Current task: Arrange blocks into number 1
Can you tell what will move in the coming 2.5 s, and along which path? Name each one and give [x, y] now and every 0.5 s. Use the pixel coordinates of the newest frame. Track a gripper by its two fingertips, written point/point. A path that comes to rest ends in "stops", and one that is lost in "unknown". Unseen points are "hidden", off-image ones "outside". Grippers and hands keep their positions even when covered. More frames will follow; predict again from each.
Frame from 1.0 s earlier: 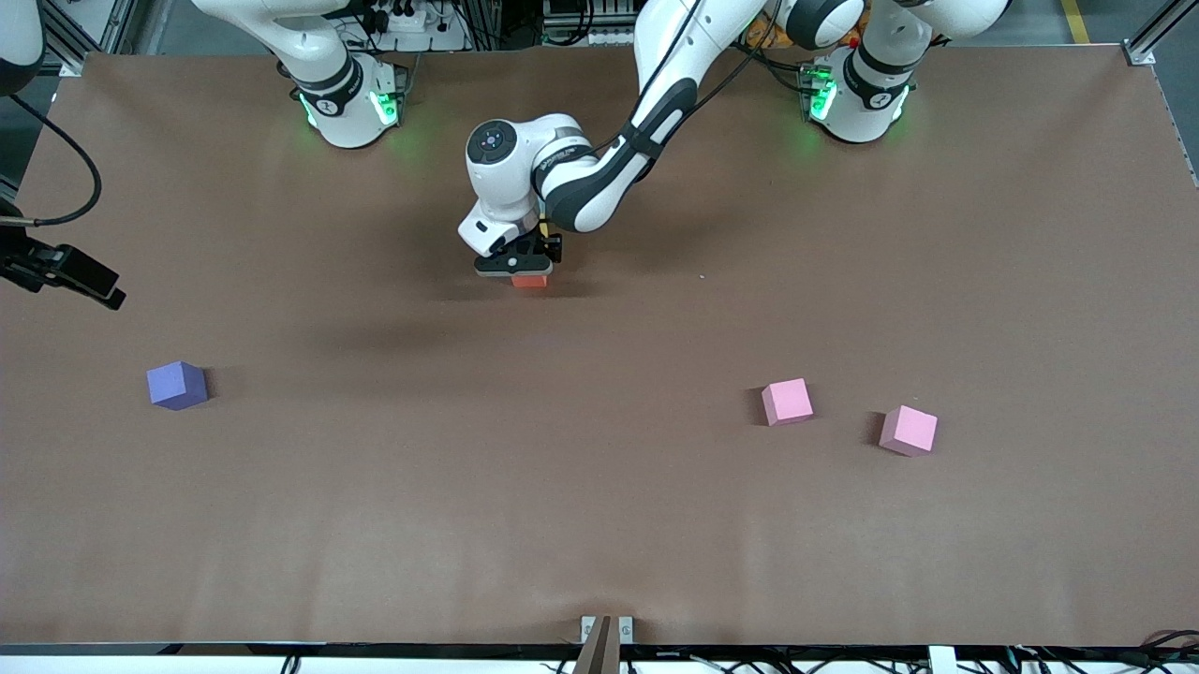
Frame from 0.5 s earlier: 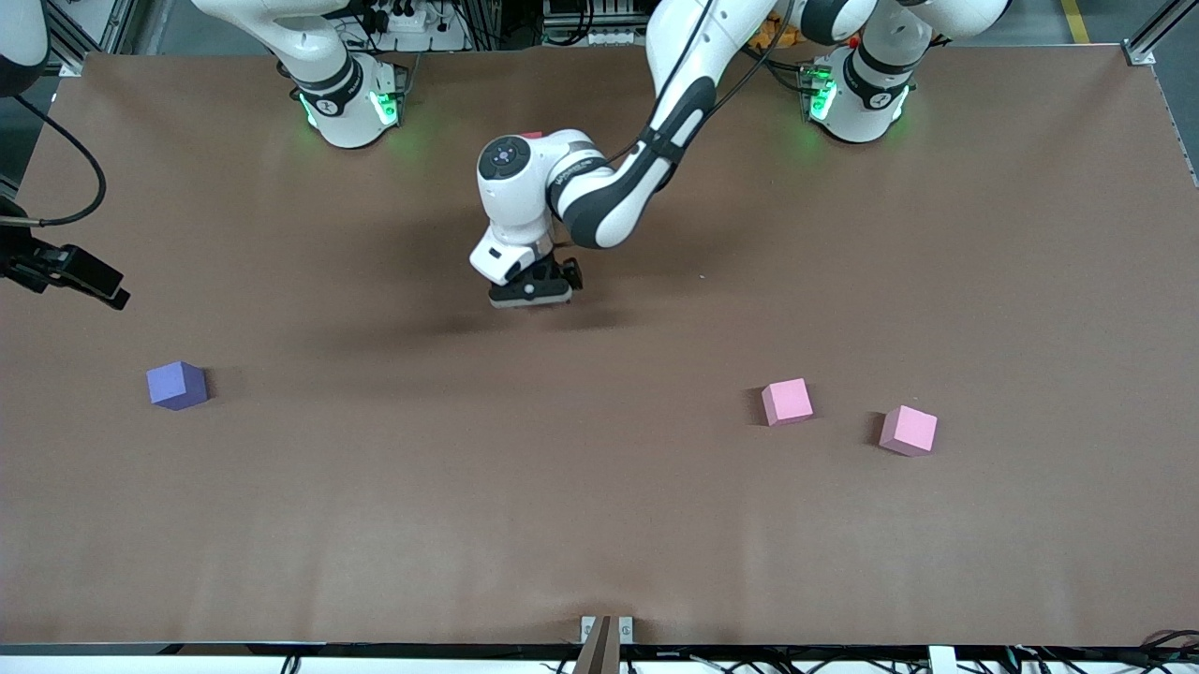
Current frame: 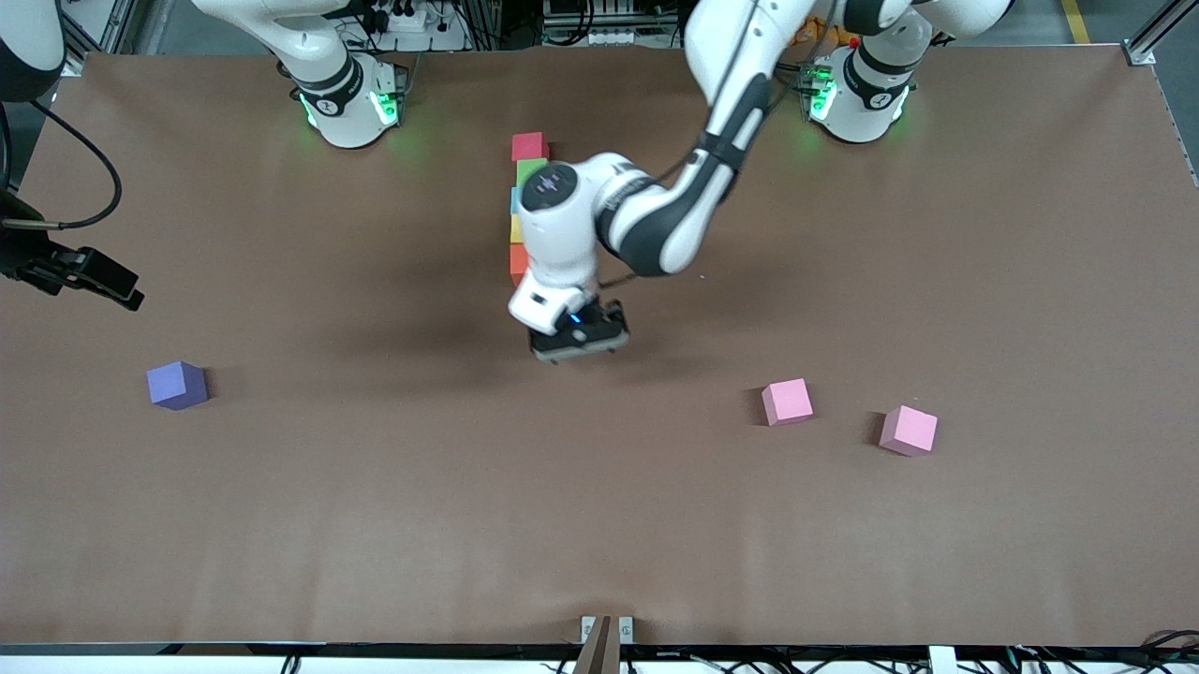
robot's left gripper: [557, 362]/[609, 351] [690, 442]/[745, 417] [854, 429]/[908, 391] [900, 387]/[956, 354] [938, 335]/[1005, 318] [973, 284]/[1052, 280]

